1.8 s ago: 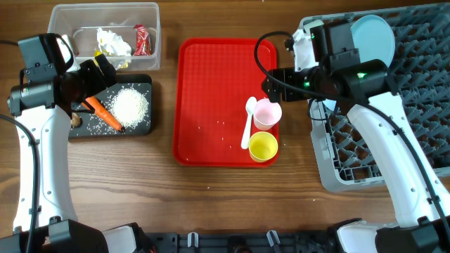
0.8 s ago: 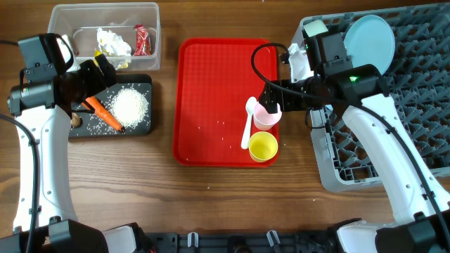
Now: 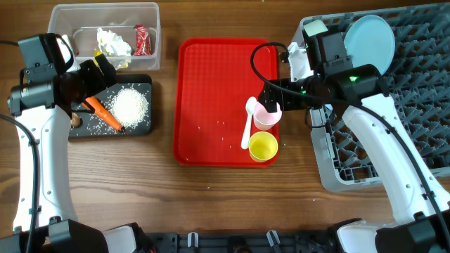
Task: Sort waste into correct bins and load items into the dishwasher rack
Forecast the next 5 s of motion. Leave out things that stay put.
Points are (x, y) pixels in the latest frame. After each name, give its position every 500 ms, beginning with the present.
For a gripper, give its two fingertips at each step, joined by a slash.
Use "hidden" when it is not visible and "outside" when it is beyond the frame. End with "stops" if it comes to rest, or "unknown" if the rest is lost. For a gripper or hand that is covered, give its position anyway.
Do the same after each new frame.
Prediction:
pink cup: (267, 115) (267, 115) (267, 115) (267, 115) (267, 115) (267, 115) (267, 115) (267, 115) (267, 115) (264, 113) (258, 102)
robot's left gripper: (81, 86)/(114, 70) (81, 86)/(114, 70) (81, 86)/(114, 70) (81, 86)/(114, 70) (81, 86)/(114, 70) (81, 86)/(114, 69) (96, 79)/(126, 63) (200, 72)/(230, 74) (240, 99)/(264, 106) (243, 103)/(257, 106) (249, 105)/(249, 105)
robot's right gripper: (260, 99)/(290, 96) (260, 100)/(290, 97) (270, 109)/(301, 104) (283, 129)/(316, 122) (284, 118)/(322, 114) (269, 103)/(299, 103) (281, 100)/(314, 102) (305, 109)/(344, 111) (312, 114)/(354, 117) stops

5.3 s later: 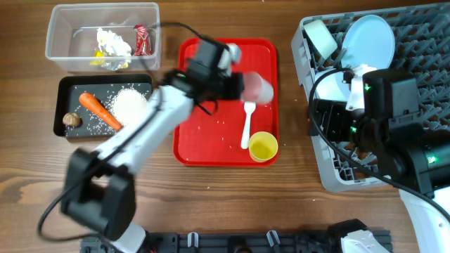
pink cup: (256, 88) (239, 77) (225, 68) (223, 69) (224, 70) (225, 69) (226, 67) (239, 63) (294, 80) (345, 115) (359, 127)
robot's left gripper: (242, 84)/(242, 84) (221, 68)/(221, 68) (215, 67)/(215, 67) (215, 68)/(215, 68) (218, 69)/(218, 69) (218, 67)/(218, 67) (218, 66)/(218, 67) (213, 66)/(217, 66) (186, 75)/(202, 72) (177, 77)/(193, 73) (170, 80)/(187, 76)
robot's right gripper: (305, 109)/(345, 112) (258, 75)/(287, 71) (242, 73)/(256, 61) (240, 77)/(245, 62) (221, 83)/(224, 66) (221, 81)/(226, 69) (220, 78)/(227, 67) (239, 70)/(252, 65) (293, 88)/(316, 89) (339, 117)/(368, 124) (353, 121)/(382, 130)

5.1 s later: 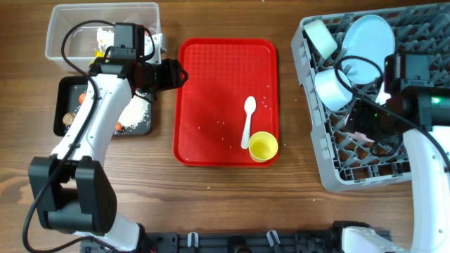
pink cup: (361, 129) (349, 139) (346, 141) (342, 143) stops
yellow cup: (263, 147) (263, 147) (263, 147) (263, 147) (263, 147) (263, 147) (263, 147) (263, 147) (260, 139) (252, 120) (236, 78)
robot's left gripper: (170, 80)/(187, 76) (169, 80)/(186, 76) (169, 80)/(186, 77) (169, 80)/(187, 77) (194, 88)/(216, 91) (229, 120)/(248, 132) (241, 134)/(258, 147) (246, 139)/(254, 144) (251, 141)/(251, 141) (239, 113)/(239, 113) (222, 80)/(222, 80)
robot's right gripper: (350, 125)/(379, 134) (339, 134)/(365, 143) (336, 135)/(360, 146) (328, 135)/(363, 152) (342, 99)/(381, 118) (338, 102)/(378, 118) (334, 101)/(372, 116) (334, 102)/(372, 116) (334, 102)/(372, 116) (315, 91)/(349, 99) (262, 77)/(283, 70)

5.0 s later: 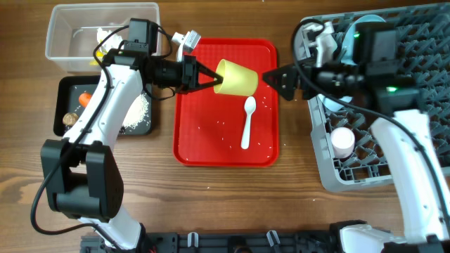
yellow cup: (236, 78) (237, 74) (238, 74) (236, 74) (236, 74) (245, 84) (293, 99) (349, 112) (393, 123) (387, 126) (390, 130)
robot's left gripper: (222, 80)/(222, 80) (225, 76)/(225, 76) (225, 75)/(225, 75) (225, 75)/(225, 75) (224, 77)/(227, 72) (202, 82)/(220, 77) (186, 83)/(210, 78) (185, 83)/(209, 78) stops
robot's right gripper: (262, 77)/(283, 70) (251, 77)/(259, 67) (234, 85)/(239, 74) (234, 82)/(238, 74) (234, 82)/(238, 75) (243, 88)/(256, 88) (282, 98)/(304, 101) (361, 111)/(386, 125) (383, 119)/(407, 136) (377, 118)/(400, 134) (384, 123)/(406, 140)

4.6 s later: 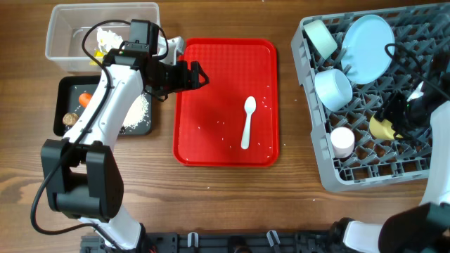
yellow cup: (385, 126) (392, 131) (385, 138) (384, 136) (384, 136) (384, 136) (384, 136) (384, 136) (385, 136) hidden (389, 133)
robot's left gripper: (183, 85)/(208, 81) (183, 85)/(208, 81) (183, 85)/(208, 81) (183, 86)/(209, 81) (157, 80)/(186, 73) (142, 98)/(176, 94) (167, 98)/(203, 102) (207, 99)/(238, 105) (221, 111)/(249, 117) (176, 93)/(206, 86) (143, 92)/(172, 78)
robot's right gripper: (378, 119)/(401, 134) (385, 123)/(407, 139) (377, 126)/(403, 145) (371, 125)/(403, 148) (370, 108)/(401, 131) (367, 103)/(400, 122) (348, 104)/(381, 118) (335, 105)/(369, 116) (332, 102)/(365, 111) (273, 93)/(298, 98) (244, 113)/(262, 117)

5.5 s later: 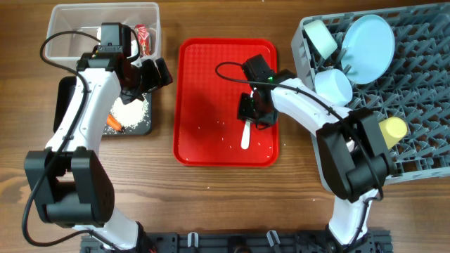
white plastic spoon: (248, 122) (243, 122) (255, 117) (308, 135) (361, 152) (389, 165) (385, 169) stops
robot's right gripper: (241, 117)/(251, 120) (243, 118)/(244, 118) (257, 109)/(258, 109) (382, 129)/(382, 130) (400, 158)/(400, 159) (398, 159)/(399, 160) (392, 151)/(402, 169) (382, 115)/(407, 133) (356, 109)/(398, 105) (348, 113)/(389, 106) (329, 96)/(372, 77)

